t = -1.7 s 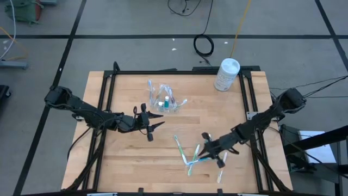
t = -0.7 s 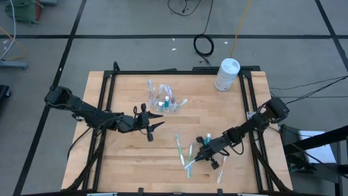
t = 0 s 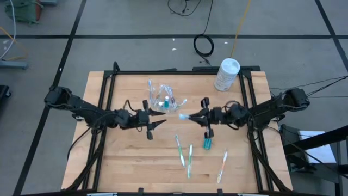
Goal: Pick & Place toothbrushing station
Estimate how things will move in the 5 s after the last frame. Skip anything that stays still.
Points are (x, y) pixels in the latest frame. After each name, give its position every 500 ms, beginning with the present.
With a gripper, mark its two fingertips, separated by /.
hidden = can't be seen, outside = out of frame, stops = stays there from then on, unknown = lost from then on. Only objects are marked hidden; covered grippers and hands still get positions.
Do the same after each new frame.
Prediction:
blue and white toothbrush: (188, 118) (179, 117) (179, 117) (178, 117) (175, 115) (157, 106) (151, 98) (154, 98) stops
robot's left gripper: (166, 114)/(167, 120) (176, 113)/(176, 119) (179, 113)/(179, 119) (179, 116)/(179, 117) (177, 115)/(177, 115) (156, 103)/(156, 103) (148, 91)/(148, 91) (153, 96)/(154, 96) (152, 94)/(155, 97) (152, 95)/(155, 99) (152, 100)/(154, 104)
robot's right gripper: (189, 118)/(189, 117) (181, 117)/(181, 117) (181, 118)/(181, 117) (181, 118)/(181, 117) (181, 120)/(180, 115) (180, 120)/(180, 115) (180, 120)/(180, 115) (180, 119)/(180, 115) (180, 119)/(180, 115) (180, 122)/(180, 117) (185, 135)/(185, 131)

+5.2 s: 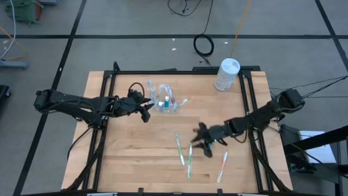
green and white toothbrush: (190, 161) (190, 161) (189, 161) (187, 157) (181, 141) (176, 126) (173, 115) stops
robot's left gripper: (151, 100)/(154, 104) (152, 100)/(155, 104) (152, 100)/(155, 104) (152, 100)/(155, 104) (152, 100)/(155, 104) (152, 100)/(155, 104) (159, 105)/(160, 110) (170, 113)/(170, 119) (169, 113)/(170, 116) (170, 115)/(170, 116) (169, 116)/(169, 116)
robot's right gripper: (191, 147)/(190, 143) (196, 163)/(193, 159) (191, 165)/(188, 162) (189, 159)/(187, 158) (187, 155)/(187, 154) (174, 127)/(174, 127) (172, 113)/(172, 113) (172, 114)/(172, 113) (172, 116)/(172, 115) (172, 116)/(172, 114) (172, 118)/(172, 111)

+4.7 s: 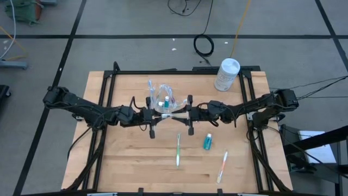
green and white toothbrush: (175, 115) (174, 114) (173, 114) (173, 115) (173, 115) (173, 114) (172, 113) (172, 113) (172, 113) (172, 109) (172, 102)
robot's left gripper: (170, 115)/(170, 116) (169, 116)/(169, 116) (171, 113)/(171, 113) (173, 115)/(173, 116) (172, 115)/(173, 115) (172, 114)/(172, 115) (172, 115)/(172, 116) (171, 117)/(171, 119) (170, 114)/(171, 120) (158, 114)/(159, 122) (156, 116)/(157, 123)
robot's right gripper: (172, 117)/(172, 113) (172, 118)/(172, 111) (171, 117)/(171, 110) (167, 115)/(168, 111) (168, 114)/(168, 111) (168, 113)/(168, 112) (168, 112)/(168, 112) (168, 112)/(168, 112) (168, 113)/(168, 112) (169, 107)/(169, 106) (166, 94)/(167, 93)

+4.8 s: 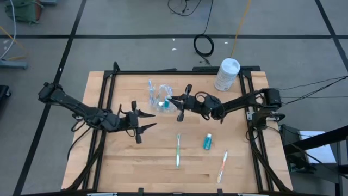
robot's left gripper: (156, 115)/(157, 123) (156, 116)/(157, 123) (156, 116)/(157, 123) (156, 116)/(157, 123) (156, 116)/(157, 123) (155, 117)/(156, 124) (158, 110)/(160, 116) (160, 109)/(161, 114) (165, 106)/(166, 107) (162, 95)/(163, 96) (166, 93)/(166, 94)
robot's right gripper: (168, 97)/(168, 97) (164, 94)/(164, 93) (167, 97)/(167, 96) (168, 98)/(170, 96) (169, 94)/(172, 90) (162, 105)/(163, 101) (178, 116)/(179, 114) (189, 118)/(189, 116) stops

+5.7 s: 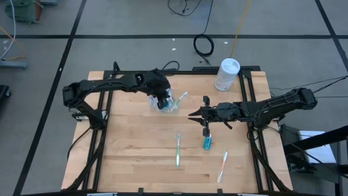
green and white toothbrush: (178, 151) (178, 151) (178, 151) (178, 150) (178, 147) (177, 144) (171, 139) (163, 123) (157, 95) (156, 92) (153, 93)
robot's left gripper: (169, 95)/(169, 96) (171, 92)/(172, 98) (170, 112)/(171, 118) (175, 130)/(177, 135) (175, 140)/(178, 146) (174, 130)/(177, 135) (175, 132)/(175, 133) (170, 120)/(170, 120) (157, 85)/(157, 85) (155, 89)/(155, 89) (151, 88)/(151, 88)

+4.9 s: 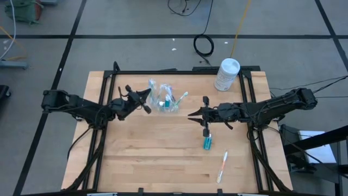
robot's left gripper: (151, 89)/(151, 89) (152, 88)/(152, 88) (152, 85)/(152, 85) (154, 92)/(154, 92) (153, 96)/(153, 96) (152, 98)/(152, 98) (151, 97)/(154, 101) (150, 99)/(153, 103) stops
robot's right gripper: (188, 118)/(188, 116) (188, 118)/(188, 116) (188, 118)/(188, 116) (188, 118)/(188, 116) (188, 118)/(188, 116) (188, 118)/(188, 116) (188, 118)/(188, 116) (190, 120)/(190, 118) (191, 129)/(191, 126) (191, 135)/(189, 127) (197, 130)/(200, 124)

